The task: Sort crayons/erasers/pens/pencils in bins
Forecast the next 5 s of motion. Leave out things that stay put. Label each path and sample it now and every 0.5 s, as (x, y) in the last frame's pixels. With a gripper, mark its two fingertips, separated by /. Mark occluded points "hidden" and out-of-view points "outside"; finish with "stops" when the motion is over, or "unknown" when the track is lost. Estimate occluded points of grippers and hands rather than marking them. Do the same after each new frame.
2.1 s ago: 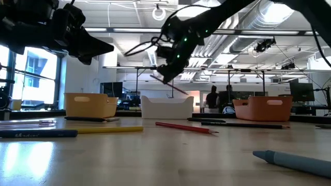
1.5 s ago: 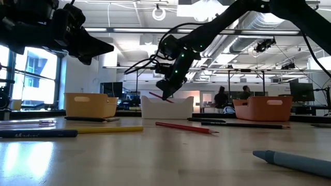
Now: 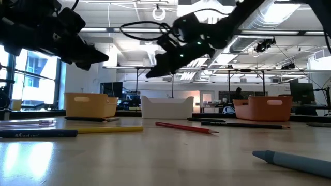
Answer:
robot's left gripper: (109, 59)/(109, 59) (99, 52)/(99, 52) (37, 48)/(36, 48) outside outside outside outside outside outside outside outside
robot's right gripper: (146, 76)/(146, 76) (183, 58)/(183, 58) (203, 52)/(203, 52) (209, 47)/(209, 47) (209, 48)/(209, 48) (210, 49)/(210, 49) (210, 49)/(210, 49) (211, 52)/(211, 52) stops

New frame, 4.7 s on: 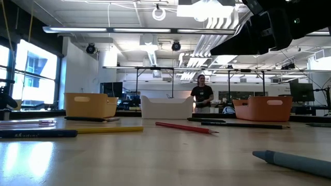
black pen: hidden (20, 152) (26, 150) (35, 148) (42, 146) (46, 145) (52, 144) (62, 144) (81, 140) (90, 132) (89, 128)
robot's left gripper: outside outside outside outside (16, 148)/outside outside (12, 143)/(11, 143) (29, 144)/(29, 144) (76, 138)/(76, 138) (53, 124)/(49, 125) (47, 122)/(29, 131)
robot's right gripper: (211, 52)/(211, 52) (211, 52)/(211, 52) (211, 53)/(211, 53) (211, 53)/(211, 53) (211, 54)/(211, 54) (214, 52)/(214, 52) (207, 70)/(202, 75) (143, 108)/(145, 110) (155, 140)/(153, 135) (158, 142)/(158, 142) (159, 143)/(159, 143)

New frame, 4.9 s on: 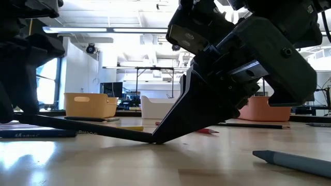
black pen: (89, 128) (90, 131) (94, 127) (113, 115) (134, 105) (136, 98) (144, 102) (163, 111) (183, 109) (211, 87) (232, 90)
robot's left gripper: (47, 122)/(30, 129) (47, 133)/(40, 137) (46, 139)/(46, 139) (74, 127)/(74, 128) (99, 119)/(99, 119) (102, 115)/(102, 115) (101, 109)/(96, 112) (96, 52)/(89, 52) (113, 56)/(112, 56) (136, 43)/(136, 43) (140, 46)/(140, 46)
robot's right gripper: (159, 143)/(159, 143) (159, 143)/(159, 143) (161, 141)/(160, 139) (171, 94)/(168, 93) (175, 105)/(173, 105) (175, 106)/(174, 105) (175, 106)/(175, 106) (191, 105)/(191, 105) (203, 109)/(203, 109) (222, 78)/(223, 78) (256, 90)/(256, 90)

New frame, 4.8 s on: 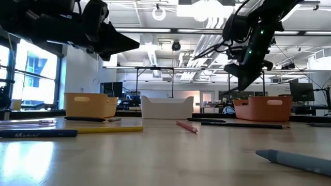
grey crayon: (299, 162) (299, 161) (300, 161) (300, 161) (300, 161) (300, 161) (299, 162) (298, 164) (297, 165) (282, 150) (218, 94)
robot's left gripper: (140, 46)/(140, 46) (140, 46)/(140, 46) (140, 47)/(140, 47) (140, 49)/(140, 49) (141, 62)/(141, 62) (141, 64)/(141, 64) (141, 64)/(141, 64) (141, 64)/(141, 64) (141, 64)/(141, 64) (142, 64)/(142, 64) (144, 55)/(144, 55)
robot's right gripper: (241, 90)/(242, 90) (264, 99)/(265, 99) (263, 102)/(269, 100) (254, 83)/(254, 83) (253, 81)/(253, 81) (296, 88)/(295, 88) outside outside outside outside (251, 86)/(251, 86)

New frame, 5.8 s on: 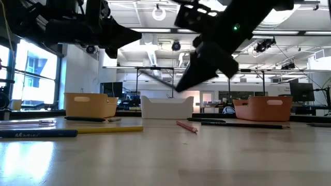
grey crayon: (160, 81) (176, 12) (171, 6) (168, 2) (168, 2) (156, 14) (124, 43) (107, 82) hidden hidden hidden
robot's left gripper: (142, 36)/(142, 36) (140, 17)/(139, 14) outside outside outside outside (128, 33)/(128, 33) (110, 77)/(110, 77) (104, 95)/(105, 95) (105, 92)/(107, 93) (118, 65)/(118, 65)
robot's right gripper: (178, 90)/(178, 89) (179, 30)/(179, 31) (168, 12)/(168, 12) (168, 10)/(168, 10) (168, 9)/(168, 10) (168, 16)/(170, 25) (173, 45)/(176, 47) (175, 51)/(176, 51) (175, 51)/(175, 51) (175, 52)/(175, 52) (176, 55)/(176, 55)

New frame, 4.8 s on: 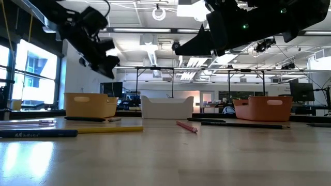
yellow pencil: (93, 130) (93, 130) (93, 130) (93, 130) (92, 130) (86, 130) (83, 131) (85, 131) (95, 132) (109, 130) (109, 130)
robot's left gripper: (110, 76)/(111, 76) (115, 69)/(115, 69) (73, 92)/(71, 92) (39, 94)/(25, 94) (84, 109)/(78, 113) (80, 128)/(74, 133) (60, 135)/(54, 138) (51, 136)/(51, 137) (66, 133)/(66, 133) (79, 128)/(79, 128) (86, 121)/(86, 121)
robot's right gripper: (175, 52)/(175, 52) (179, 60)/(179, 60) (182, 63)/(182, 63) (182, 64)/(182, 64) (182, 64)/(182, 64) (183, 65)/(183, 65) (183, 65)/(183, 65) (182, 59)/(182, 59) (172, 89)/(172, 92) (159, 120)/(161, 118) (161, 123)/(162, 120)

